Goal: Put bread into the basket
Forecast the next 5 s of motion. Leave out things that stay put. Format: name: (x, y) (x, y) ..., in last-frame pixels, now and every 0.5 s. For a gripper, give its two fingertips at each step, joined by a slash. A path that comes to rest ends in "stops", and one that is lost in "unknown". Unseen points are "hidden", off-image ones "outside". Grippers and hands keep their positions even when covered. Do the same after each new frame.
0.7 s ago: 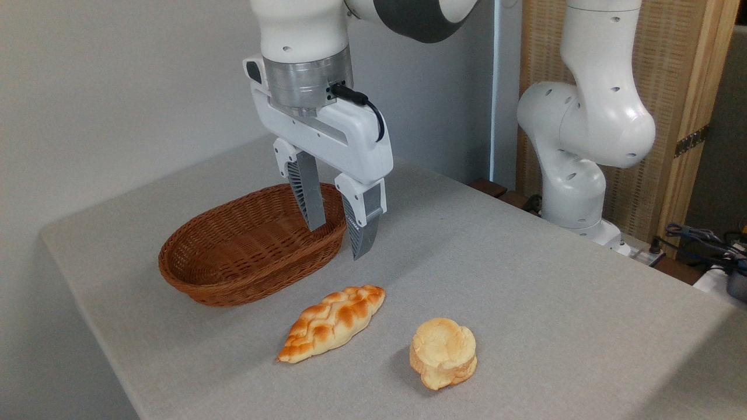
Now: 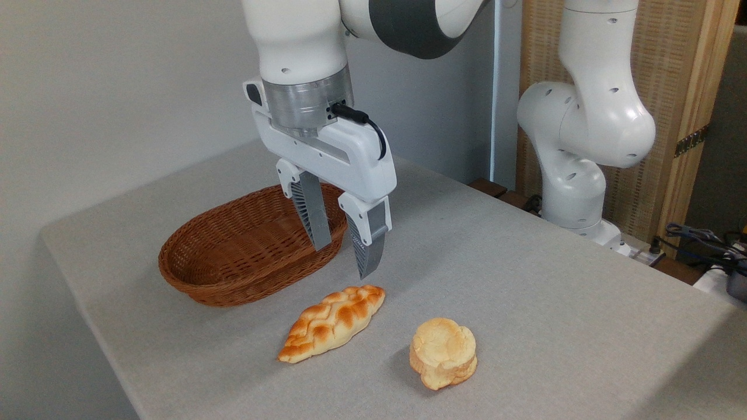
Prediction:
braided oblong bread: (333, 323) (333, 323) (333, 323) (333, 323) (333, 323) (333, 323) (333, 323) (333, 323) (331, 322) (298, 295) (249, 229)
robot gripper: (322, 249)/(366, 276) (321, 262)/(361, 293) (318, 270)/(353, 303) (316, 278)/(348, 311) (319, 290)/(350, 324) (321, 297)/(351, 330) (322, 303)/(350, 334) (322, 303)/(350, 334) (327, 308)/(343, 325) (298, 281)/(314, 297) (249, 217)/(264, 232)

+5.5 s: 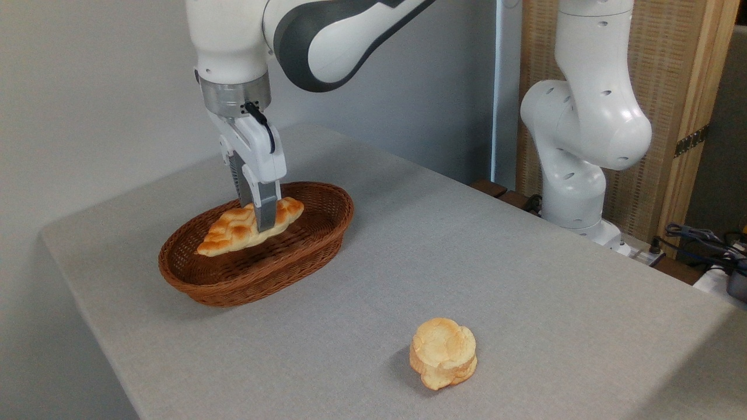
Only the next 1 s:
braided oblong bread: (251, 226) (257, 240) (264, 255)
robot gripper: (250, 215)/(265, 231) (254, 227)/(277, 249) (258, 240)/(288, 268)

